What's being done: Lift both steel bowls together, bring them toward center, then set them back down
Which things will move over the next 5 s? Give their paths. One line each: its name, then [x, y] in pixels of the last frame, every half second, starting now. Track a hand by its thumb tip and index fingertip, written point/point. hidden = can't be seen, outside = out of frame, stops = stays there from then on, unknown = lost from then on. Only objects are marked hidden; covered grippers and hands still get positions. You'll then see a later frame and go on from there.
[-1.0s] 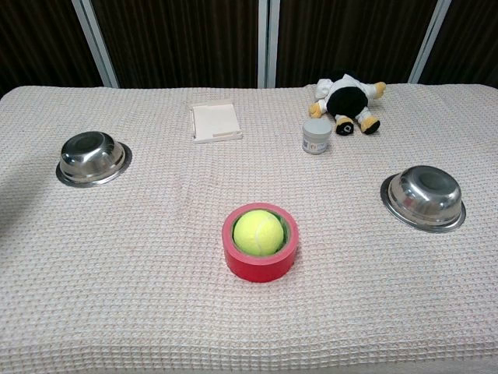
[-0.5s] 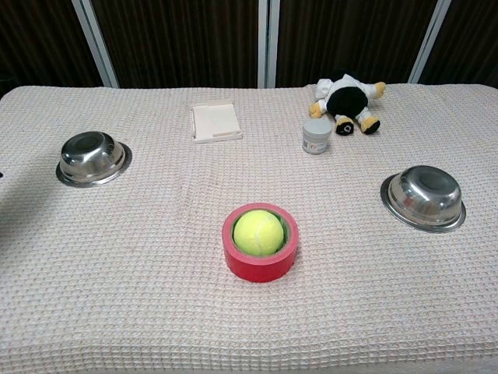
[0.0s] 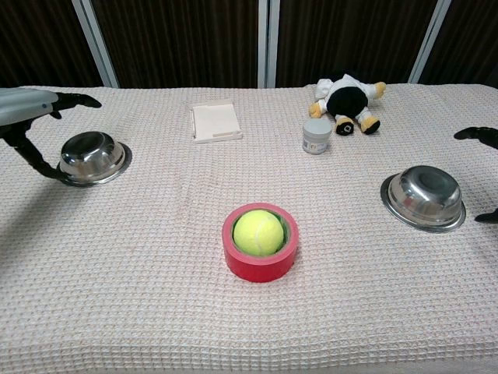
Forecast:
steel bowl: [93, 160] [93, 160] [93, 160] [97, 155] [107, 129] [107, 87] [152, 51] [187, 37] [190, 41] [166, 32] [144, 45]
steel bowl: [423, 199] [423, 199] [423, 199] [424, 193] [425, 178] [417, 104] [374, 28] [280, 22] [230, 39] [240, 33] [280, 49]
left robot hand: [68, 177]/[101, 105] [79, 173]/[114, 113] [78, 182]/[112, 132] [84, 181]/[113, 130] [101, 160]/[120, 104] [116, 121]/[109, 52] [168, 83]/[134, 25] [207, 69]/[170, 6] [209, 79]/[176, 5] [188, 68]/[149, 0] [158, 81]/[131, 7]
right robot hand: [475, 219]/[454, 136] [444, 222]/[421, 149] [422, 226]/[399, 159] [414, 216]/[393, 159] [413, 200]/[399, 149] [413, 122]/[409, 61] [360, 20]/[389, 0] [280, 0]/[300, 0] [213, 12]/[240, 3] [228, 2]/[252, 0] [265, 33]/[284, 9]

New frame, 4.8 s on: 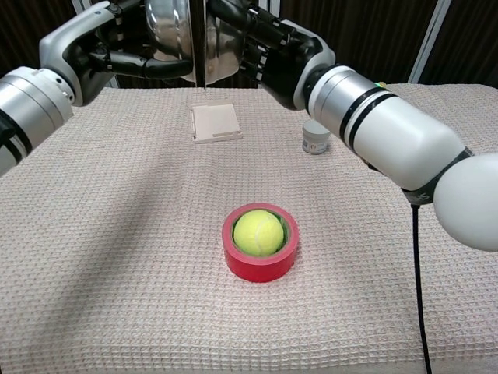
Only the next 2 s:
steel bowl: [171, 34] [102, 63] [66, 125] [55, 167] [74, 184]
steel bowl: [224, 37] [363, 68] [432, 168] [454, 210] [437, 218]
left robot hand: [192, 67]/[156, 0] [107, 103]/[95, 17] [54, 158]/[82, 93] [30, 195]/[82, 137] [24, 195]/[81, 130]
right robot hand: [209, 4]/[235, 0] [350, 76]/[359, 22] [435, 189]/[414, 125] [462, 233]/[429, 168] [449, 220]/[435, 137]

